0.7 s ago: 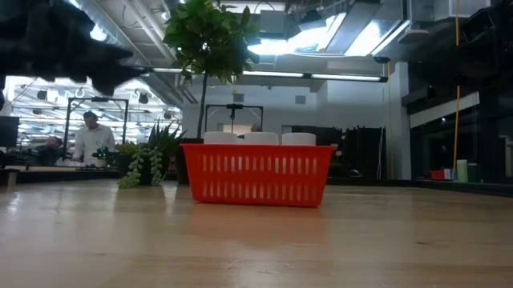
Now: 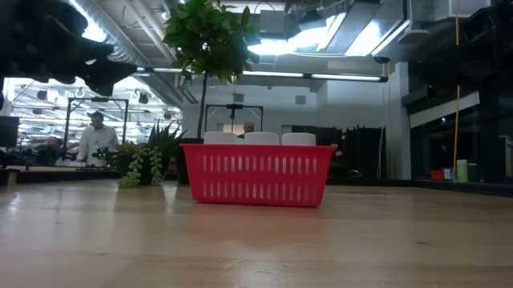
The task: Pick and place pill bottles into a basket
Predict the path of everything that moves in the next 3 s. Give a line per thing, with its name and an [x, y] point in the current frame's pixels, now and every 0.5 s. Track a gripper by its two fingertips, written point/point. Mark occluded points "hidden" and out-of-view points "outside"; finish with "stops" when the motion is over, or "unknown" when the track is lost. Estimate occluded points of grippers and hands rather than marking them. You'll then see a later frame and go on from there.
robot's left gripper: [135, 69]/[113, 51] [141, 82]/[128, 66] stops

